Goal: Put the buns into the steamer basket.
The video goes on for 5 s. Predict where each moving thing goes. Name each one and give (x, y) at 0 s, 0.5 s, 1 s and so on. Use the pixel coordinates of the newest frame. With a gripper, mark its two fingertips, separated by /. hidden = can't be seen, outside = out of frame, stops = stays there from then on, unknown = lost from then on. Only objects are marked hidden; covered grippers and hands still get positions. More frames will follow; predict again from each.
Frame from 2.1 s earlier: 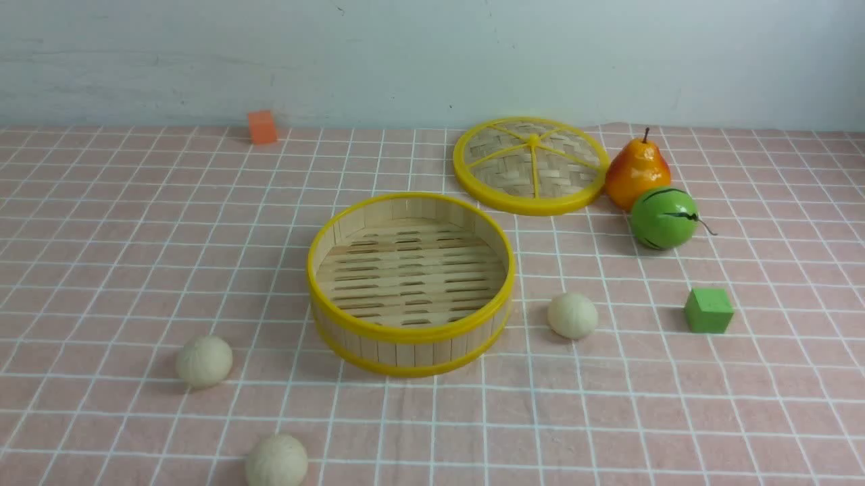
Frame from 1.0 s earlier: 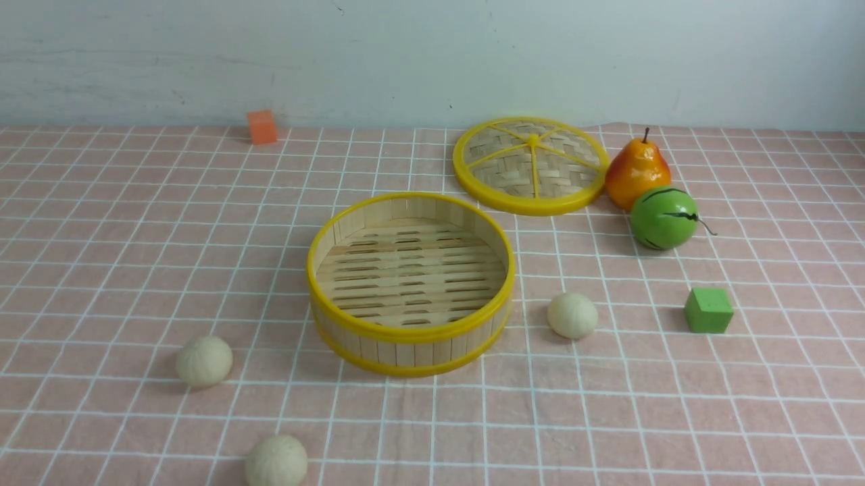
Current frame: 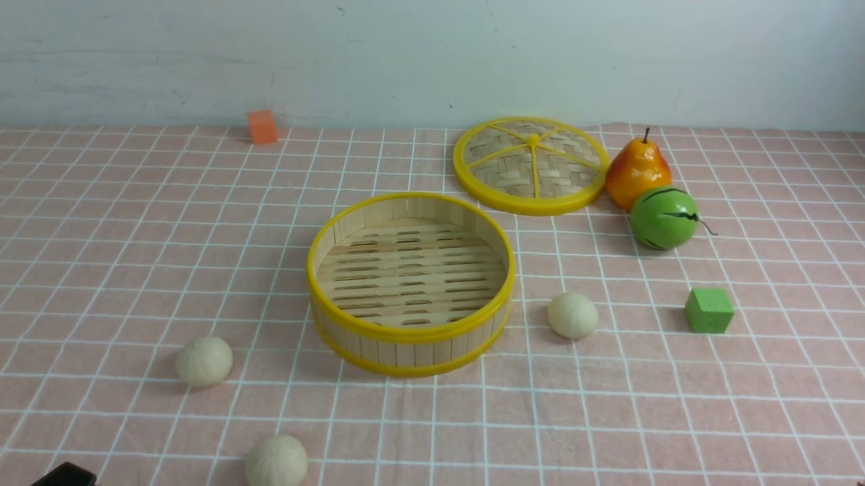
white bun: (204, 360) (204, 360) (204, 360) (204, 360) (214, 342) (239, 294) (279, 260) (378, 279) (361, 276) stops
white bun: (572, 315) (572, 315) (572, 315) (572, 315) (572, 315) (572, 315) (572, 315) (572, 315) (572, 315) (575, 315) (579, 298)
robot's left gripper: outside/(51, 474) (36, 436)/(37, 433) (79, 385)/(79, 385) (171, 305)/(218, 305) (171, 335)/(230, 327) (207, 349)/(235, 345) (329, 221)/(331, 221) (389, 264)/(411, 264) (368, 178)/(433, 177) (248, 107)/(320, 110) (250, 419)/(315, 434)
robot's right gripper: outside outside outside (769, 470)/(769, 470) (730, 367)/(731, 367) (710, 349)/(730, 343) (683, 335)/(720, 327) (677, 322)/(713, 315) (631, 281)/(682, 270) (547, 322)/(589, 307) (583, 313)/(585, 312)

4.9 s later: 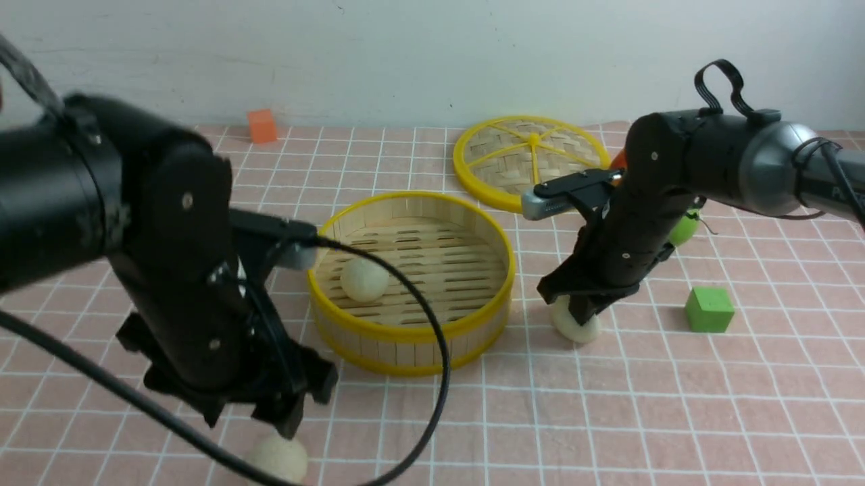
white bun: (276, 462) (276, 462) hidden (355, 206) (396, 239) (398, 247) stops
white bun: (577, 317) (584, 238) (584, 228) (580, 223) (571, 221) (524, 211) (487, 229) (456, 266) (438, 289) stops
robot's left gripper: (246, 387)/(312, 403) (265, 443)/(327, 450) (309, 436)/(316, 436) (383, 178)/(384, 179) (413, 234)/(430, 237) (359, 135)/(420, 139) outside outside outside outside outside
robot's right gripper: (575, 319)/(580, 317) (583, 222)/(586, 220) (587, 222)/(590, 221) (580, 215)/(584, 213) (578, 213)/(582, 211) (549, 188)/(554, 187) (437, 271)/(444, 267) (419, 279)/(471, 253) (509, 128)/(530, 118) (657, 110)/(657, 110) (821, 74)/(822, 73)

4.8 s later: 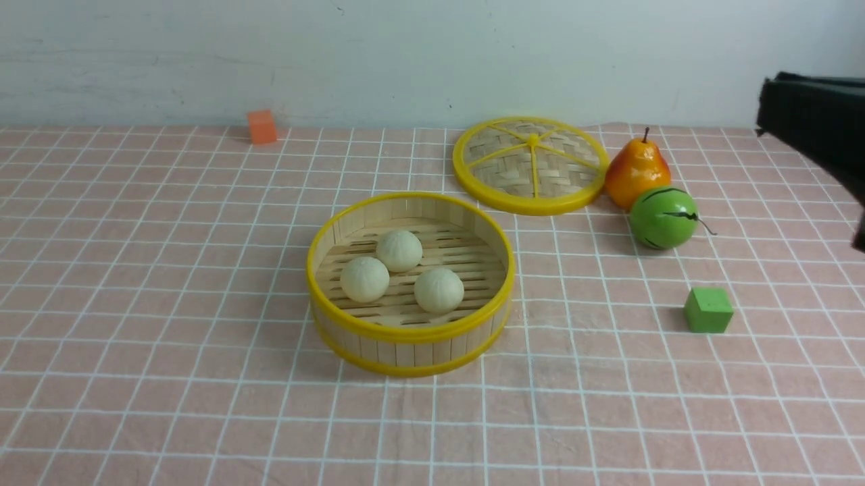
robot's right gripper: (764, 92)/(764, 92) (825, 77)/(828, 76) (823, 266)/(825, 265) outside outside outside stops

